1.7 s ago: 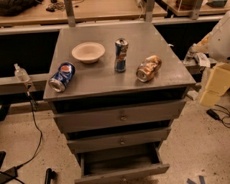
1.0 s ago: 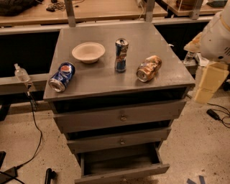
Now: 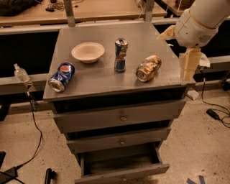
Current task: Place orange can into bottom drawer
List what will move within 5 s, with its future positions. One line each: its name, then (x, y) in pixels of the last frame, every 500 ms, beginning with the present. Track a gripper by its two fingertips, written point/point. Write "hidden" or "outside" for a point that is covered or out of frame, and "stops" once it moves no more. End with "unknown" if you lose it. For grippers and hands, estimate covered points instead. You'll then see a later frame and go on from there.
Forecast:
orange can: (149, 68) (149, 68) (149, 68) (149, 68) (149, 68) (150, 72) (151, 72) (155, 68) (160, 64) (163, 68) (164, 83)
robot gripper: (157, 38)/(185, 83) (153, 41)/(181, 81) (150, 43)/(178, 80) (143, 49)/(173, 81) (137, 54)/(169, 84) (141, 65)/(160, 84) (144, 65)/(159, 82) (147, 62)/(163, 79) (152, 58)/(168, 76) (155, 61)/(170, 81) (156, 75)/(171, 97)

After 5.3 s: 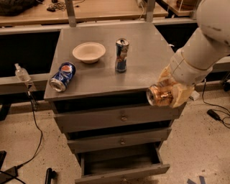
orange can: (164, 93) (158, 106) (153, 119) (147, 138) (145, 145) (147, 147) (149, 148) (151, 154) (149, 155) (147, 156) (145, 158)
robot gripper: (157, 84)/(172, 107) (153, 98)/(166, 120) (148, 111)/(161, 133) (143, 130)/(153, 152) (142, 136)/(151, 158) (144, 138)/(151, 159) (148, 140)/(151, 160) (150, 145)/(151, 165) (148, 147)/(149, 167) (146, 148)/(146, 166) (144, 150)/(143, 168)

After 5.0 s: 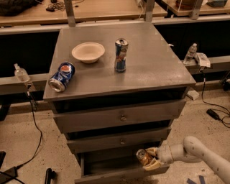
orange can: (145, 158) (145, 157) (144, 155) (143, 155) (142, 157) (142, 156) (142, 154) (141, 152) (141, 151) (141, 151) (140, 153)
robot gripper: (144, 150)/(143, 168) (144, 150)/(142, 167) (144, 148)/(141, 165) (144, 149)/(140, 165) (143, 151)/(139, 166) (143, 150)/(139, 165) (143, 148)/(139, 162) (143, 147)/(138, 160) (143, 146)/(138, 159) (143, 146)/(138, 159) (143, 144)/(139, 161)

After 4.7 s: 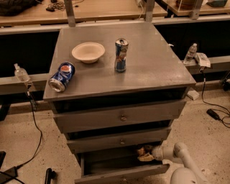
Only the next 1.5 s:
orange can: (141, 151) (139, 154) (138, 157) (138, 157)
robot gripper: (143, 146)/(138, 158) (143, 143)/(139, 163) (144, 141)/(141, 166) (146, 141)/(143, 166)

